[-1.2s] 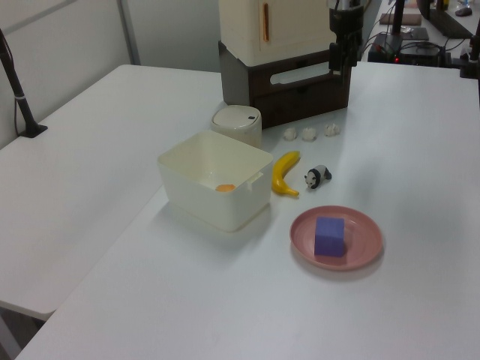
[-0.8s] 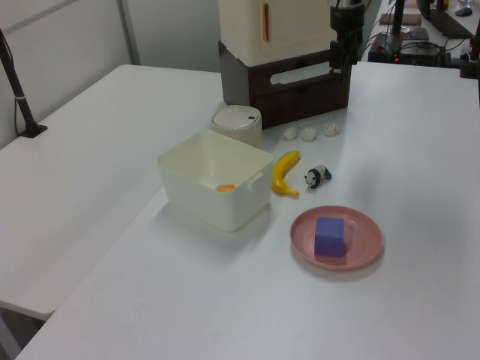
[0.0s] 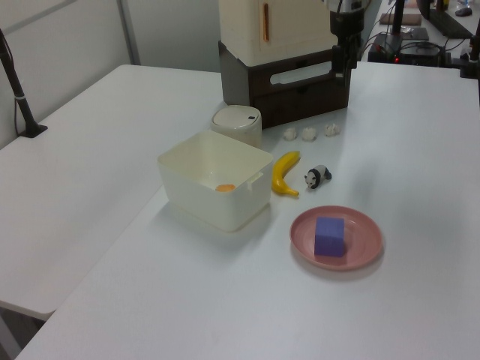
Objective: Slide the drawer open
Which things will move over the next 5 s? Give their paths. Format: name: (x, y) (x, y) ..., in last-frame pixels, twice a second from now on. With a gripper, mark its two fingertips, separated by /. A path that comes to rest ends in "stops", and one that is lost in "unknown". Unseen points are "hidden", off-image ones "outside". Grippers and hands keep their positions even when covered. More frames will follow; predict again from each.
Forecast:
gripper: (352, 68)/(342, 83) (352, 68)/(342, 83) (349, 68)/(344, 84) (347, 63)/(353, 77) (335, 59)/(343, 75) (311, 73)/(317, 93) (308, 67)/(314, 86) (308, 70)/(313, 89) (306, 75)/(312, 92) (307, 81)/(312, 97) (314, 87)/(321, 102)

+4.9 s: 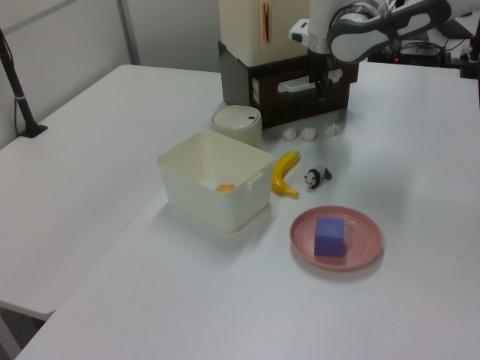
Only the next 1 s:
gripper: (312, 86)/(319, 101) (321, 88)/(330, 102) (334, 81)/(343, 95)

